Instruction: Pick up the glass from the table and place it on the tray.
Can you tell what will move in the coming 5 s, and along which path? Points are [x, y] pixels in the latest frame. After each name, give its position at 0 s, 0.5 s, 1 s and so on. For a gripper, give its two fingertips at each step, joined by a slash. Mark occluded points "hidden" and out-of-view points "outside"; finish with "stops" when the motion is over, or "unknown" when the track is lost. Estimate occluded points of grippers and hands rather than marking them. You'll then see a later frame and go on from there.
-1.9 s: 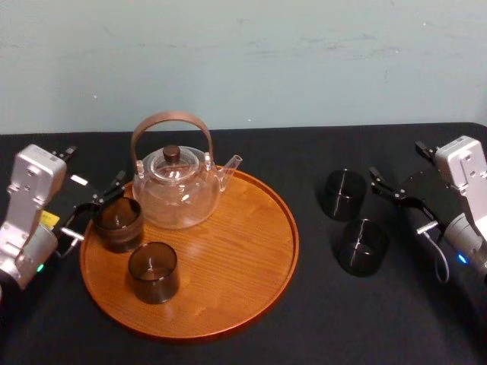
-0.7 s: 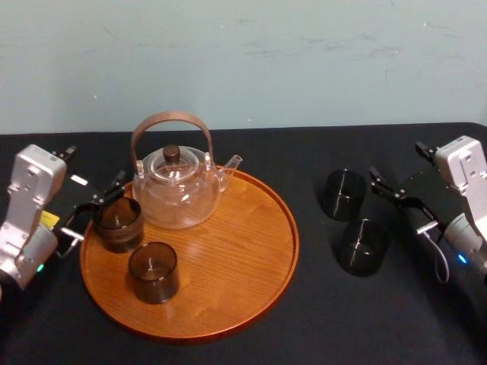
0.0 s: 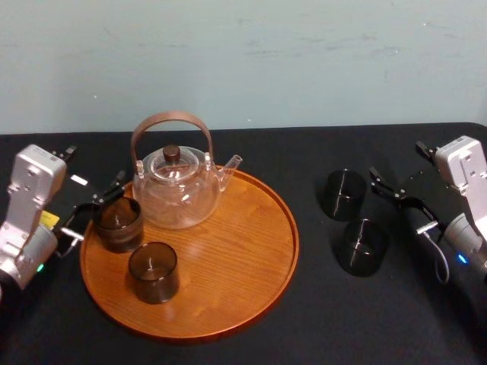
robot's right gripper: [375, 167]/[418, 145] [375, 167]/[418, 145] [374, 167]/[417, 145] [374, 179]/[417, 155] [375, 208]/[418, 184] [361, 238]/[402, 212] [366, 248]/[406, 225] [363, 258]/[402, 237] [358, 259]/[394, 238] [346, 256]/[382, 234] [335, 250]/[369, 229]

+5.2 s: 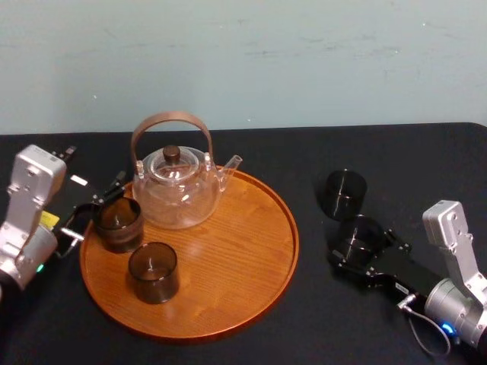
dark tinted glass: [358, 243] [358, 243] [356, 236] [327, 236] [283, 246] [255, 252] [241, 254] [236, 260] [235, 263] [235, 264] [234, 267]
robot's right gripper: [335, 251]/[369, 230] [337, 250]/[367, 230] [335, 245]/[366, 225] [302, 249]/[331, 222] [260, 262]/[287, 231] [233, 267]/[259, 234] [219, 269]/[244, 236] [215, 276]/[239, 243] stops

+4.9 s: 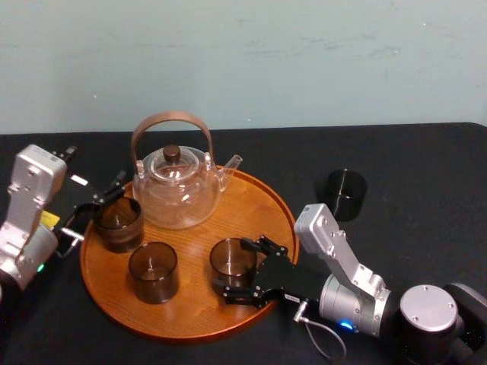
robot's right gripper: [214, 279]/[241, 242] [221, 258]/[249, 219] [256, 242]/[286, 204] [332, 231]/[367, 202] [377, 220]/[415, 200] [360, 207]/[395, 188] [337, 206]/[369, 186] [328, 198]/[360, 177] stops

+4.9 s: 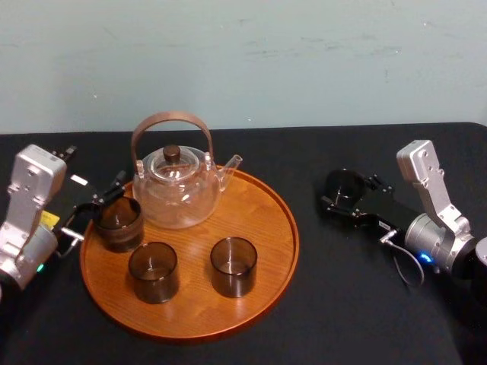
dark tinted glass: [343, 194] [342, 193] [342, 193] [342, 193] [342, 193] [342, 193] [342, 193] [333, 189] [308, 184] [278, 185] [263, 191]
robot's right gripper: [325, 197]/[356, 177] [326, 196]/[355, 177] [326, 196]/[355, 177] [326, 196]/[355, 177] [326, 196]/[355, 177] [326, 196]/[355, 177] [326, 196]/[355, 177] [320, 194]/[348, 174] [290, 186]/[317, 164] [258, 191]/[283, 167] [239, 198]/[263, 175]

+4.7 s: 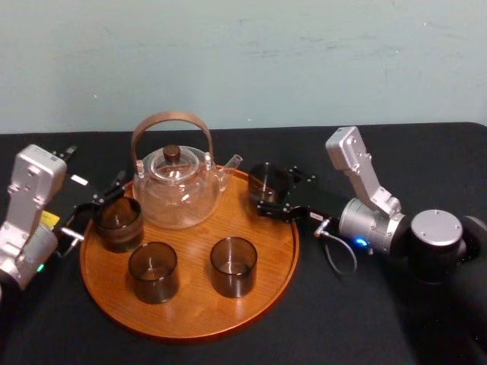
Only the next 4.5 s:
dark tinted glass: [268, 188] [259, 193] [251, 198] [250, 199] stops
robot's right gripper: [249, 195]/[274, 171] [236, 201]/[259, 177] [234, 202]/[257, 178] [233, 204]/[259, 177] [234, 203]/[259, 176] [238, 192]/[263, 163] [270, 175]/[298, 149] [322, 171]/[354, 149] [337, 175]/[371, 154] [335, 175]/[369, 154]

